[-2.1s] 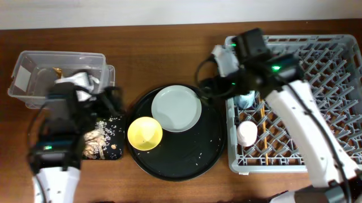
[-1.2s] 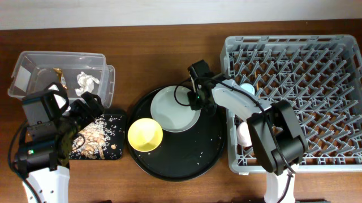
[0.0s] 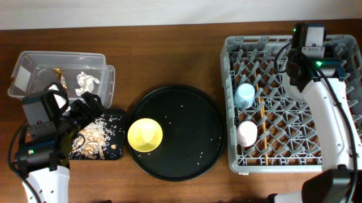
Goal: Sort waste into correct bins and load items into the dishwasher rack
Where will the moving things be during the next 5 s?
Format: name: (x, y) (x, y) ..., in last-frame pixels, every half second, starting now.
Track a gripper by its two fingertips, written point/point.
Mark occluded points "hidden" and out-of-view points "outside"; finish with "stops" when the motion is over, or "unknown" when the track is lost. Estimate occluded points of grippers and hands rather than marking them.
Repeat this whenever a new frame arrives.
yellow bowl: (145, 134) (145, 134) (145, 134) (145, 134) (145, 134) (145, 134) (169, 120) (257, 68) (293, 58) (254, 50) (250, 55)
robot's right gripper: (328, 61)/(328, 61) (302, 67)/(304, 66) (221, 67)/(245, 57) (137, 146)/(143, 136) (140, 148)/(144, 142) (136, 151)/(141, 144) (150, 145)/(150, 145) (266, 65)/(266, 65) (282, 60)/(282, 60) (239, 42)/(239, 42) (251, 52)/(251, 52)

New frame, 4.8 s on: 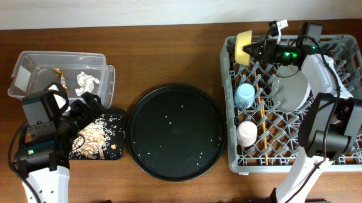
yellow bowl: (243, 47) (260, 66) stops
robot's left gripper: (74, 117)/(98, 99) (74, 117)/(98, 99) (74, 117)/(98, 99) (75, 118)/(98, 99) (75, 118)/(98, 100) (74, 118)/(98, 99) (74, 118)/(98, 99) (74, 118)/(98, 99) (84, 99)/(114, 93) (98, 131)/(124, 127) (92, 129)/(123, 129)
robot's right gripper: (244, 49)/(244, 49) (271, 68)/(274, 69) (248, 70)/(271, 75) (260, 71)/(287, 75) (269, 79)/(310, 72) (270, 119)/(307, 112) (250, 125)/(279, 120) stops

